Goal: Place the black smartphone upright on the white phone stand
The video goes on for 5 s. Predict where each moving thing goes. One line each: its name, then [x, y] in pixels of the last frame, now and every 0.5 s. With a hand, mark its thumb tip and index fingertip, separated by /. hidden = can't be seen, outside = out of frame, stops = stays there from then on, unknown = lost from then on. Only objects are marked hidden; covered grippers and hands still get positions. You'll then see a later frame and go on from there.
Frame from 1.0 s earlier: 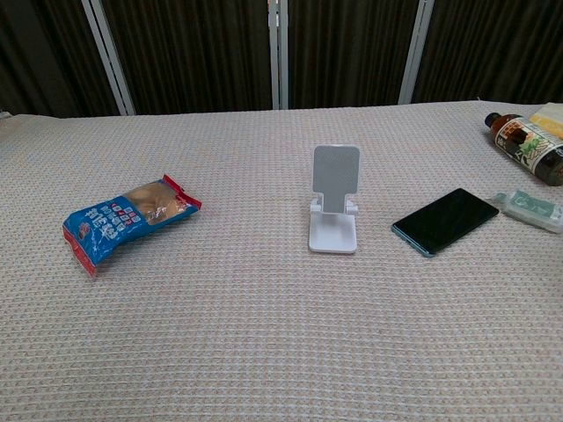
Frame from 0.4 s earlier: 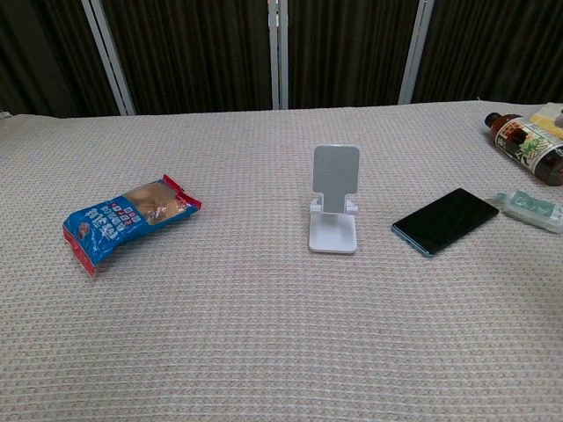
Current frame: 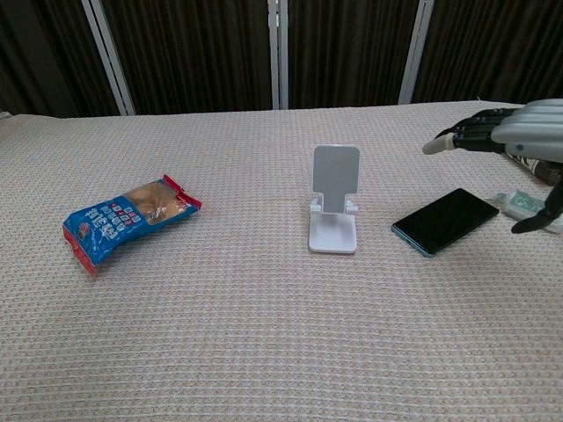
black smartphone: [445, 222] [445, 222] [445, 222] [446, 223] [458, 178] [411, 105] [343, 91] [345, 124] [353, 145] [348, 148] [343, 151]
silver five-fingered robot hand: [514, 230]/[425, 149] [471, 236]/[385, 188] [479, 241]/[405, 204] [472, 236]/[414, 200] [480, 194]/[421, 162] [442, 120]/[369, 91] [362, 123]/[293, 108] [366, 158]/[300, 145] [374, 178]/[311, 164] [369, 181]/[306, 168] [366, 186]/[303, 172]

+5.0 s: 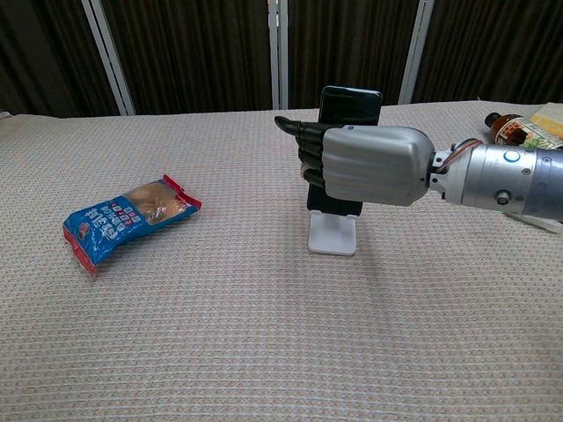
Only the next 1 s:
silver five-fingered robot hand: [366, 186]/[303, 172] [387, 171]/[311, 142] [501, 104]/[406, 49]

